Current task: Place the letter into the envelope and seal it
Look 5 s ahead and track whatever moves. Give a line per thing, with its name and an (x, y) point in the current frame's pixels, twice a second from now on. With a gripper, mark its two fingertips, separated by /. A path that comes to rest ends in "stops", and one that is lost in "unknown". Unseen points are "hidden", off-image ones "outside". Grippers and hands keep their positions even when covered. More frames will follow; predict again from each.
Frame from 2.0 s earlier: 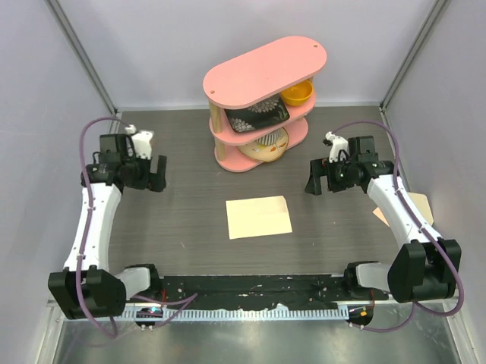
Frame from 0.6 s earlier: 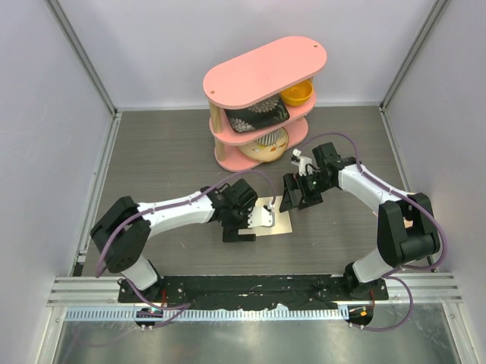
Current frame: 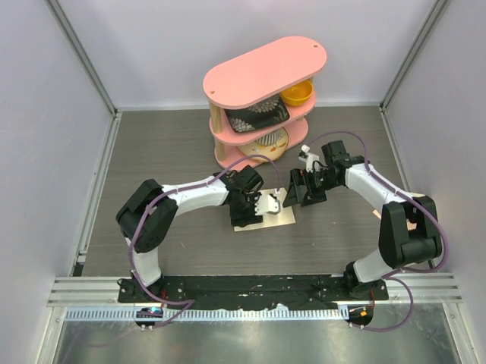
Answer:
cream paper letter: (263, 210) (259, 207) (264, 207) (268, 194) (261, 201) (253, 212) (247, 224) (250, 218) (248, 214) (252, 212) (257, 209)
robot's left gripper: (243, 214)/(243, 226) (244, 219)/(244, 220) (246, 209)/(246, 209) (252, 199)/(252, 199) (257, 197)/(258, 197) (225, 169)/(236, 196) (237, 181)/(240, 214) (240, 209)/(240, 213) (235, 211)/(235, 211) (245, 207)/(245, 207) (238, 207)/(238, 211)
robot's right gripper: (284, 206)/(301, 205) (287, 202)/(304, 201) (300, 199)/(316, 184) (289, 211)/(301, 186) (291, 189)/(292, 187) (289, 189)/(289, 189) (273, 203)/(273, 203) (269, 205)/(269, 205) (278, 222)/(283, 191) (259, 212)/(263, 187) (264, 199)/(264, 199)

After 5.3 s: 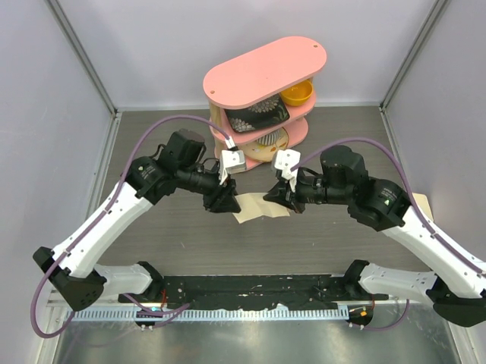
cream paper letter: (260, 207) (259, 205) (259, 204) (259, 207) (254, 223) (250, 226) (249, 220) (250, 211) (247, 209) (244, 206) (242, 202)
robot's left gripper: (240, 201)/(241, 209) (246, 198)/(246, 198) (255, 193)/(255, 193) (249, 207)/(249, 207) (239, 213)/(239, 213) (244, 213)/(244, 213) (246, 211)/(246, 211) (223, 187)/(224, 210) (230, 191)/(229, 221) (238, 204)/(238, 204) (237, 197)/(237, 197)
robot's right gripper: (265, 196)/(265, 196) (264, 190)/(264, 188) (255, 204)/(257, 188) (260, 218)/(262, 188) (284, 229)/(285, 194) (258, 221)/(258, 192) (253, 215)/(252, 206) (258, 208)/(258, 208) (253, 207)/(253, 207) (249, 211)/(249, 203) (251, 216)/(258, 188)

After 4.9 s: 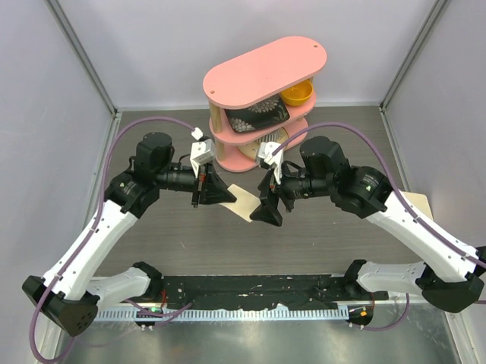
cream paper letter: (241, 202) (242, 199) (242, 200) (241, 197) (245, 187) (252, 173) (249, 176) (250, 207) (250, 225) (249, 215) (250, 186)
robot's left gripper: (236, 198)/(236, 198) (238, 193)/(238, 199) (245, 192)/(246, 197) (243, 186)/(243, 186) (238, 168)/(239, 177) (238, 162)/(238, 168) (242, 167)/(242, 167) (251, 210)/(251, 210) (247, 219)/(247, 219) (247, 217)/(247, 218) (223, 173)/(230, 188)
robot's right gripper: (251, 216)/(258, 189) (256, 204)/(256, 204) (255, 208)/(255, 207) (253, 206)/(253, 205) (262, 200)/(262, 200) (261, 184)/(261, 184) (255, 187)/(258, 179) (265, 210)/(266, 188) (262, 216)/(261, 207) (259, 212)/(259, 212) (263, 181)/(263, 181)

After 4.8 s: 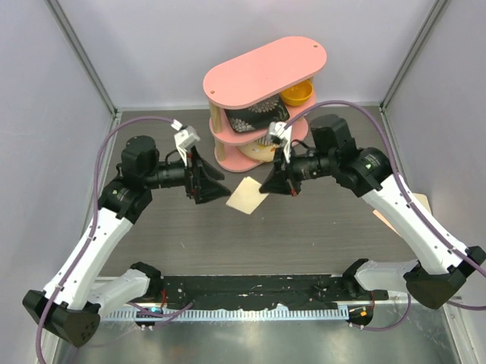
peach envelope: (402, 215) (402, 215) (402, 215) (402, 215) (402, 215) (402, 215) (402, 215) (402, 215) (400, 225) (388, 223) (357, 218)
robot's left gripper: (226, 178)/(232, 192) (226, 179)/(230, 194) (238, 188)/(238, 191) (237, 192)/(237, 192) (235, 198)/(235, 198) stops
robot's right gripper: (261, 189)/(261, 189) (261, 187)/(261, 187) (260, 187)/(260, 187) (262, 192)/(268, 175) (347, 176)/(362, 160) (398, 202)/(408, 187) (412, 209)/(420, 195) (415, 205)/(423, 190) (413, 202)/(413, 202) (392, 199)/(392, 199) (368, 192)/(371, 189)

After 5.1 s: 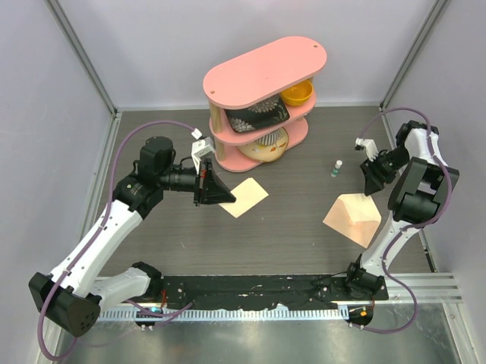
cream paper letter: (244, 198) (243, 199) (242, 202) (243, 204) (247, 213) (251, 222) (251, 222) (254, 224) (260, 224) stops
peach envelope: (353, 218) (353, 218) (350, 218) (331, 223) (299, 228) (266, 232) (254, 227) (254, 226) (254, 227) stops
robot's left gripper: (236, 198)/(236, 198) (235, 200)/(235, 200) (234, 202)/(234, 202) (234, 204)/(234, 204) (235, 223)/(235, 223) (242, 229)/(242, 229) (244, 220)/(244, 220) (251, 224)/(251, 224) (253, 227)/(253, 227) stops
robot's right gripper: (366, 195)/(371, 189) (373, 199)/(383, 194) (360, 209)/(368, 208) (348, 208)/(348, 208) (296, 207)/(296, 207) (267, 219)/(267, 219) (260, 219)/(260, 219) (259, 220)/(259, 220) (259, 221)/(260, 221) (259, 223)/(259, 223) (259, 226)/(259, 226)

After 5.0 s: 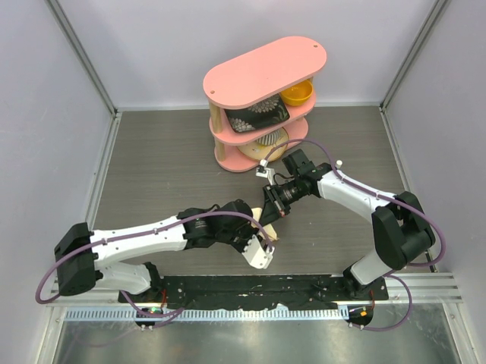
cream paper letter: (260, 226) (259, 228) (259, 230) (254, 233) stops
robot's left gripper: (252, 230)/(252, 230) (251, 233)/(251, 233) (253, 230)/(253, 230) (251, 221)/(244, 237) (247, 223)/(238, 249) (255, 227)/(245, 252) (252, 234)/(241, 258) (252, 240)/(239, 262) (254, 237)/(241, 261) (257, 240)/(245, 261) (253, 242)/(248, 253)

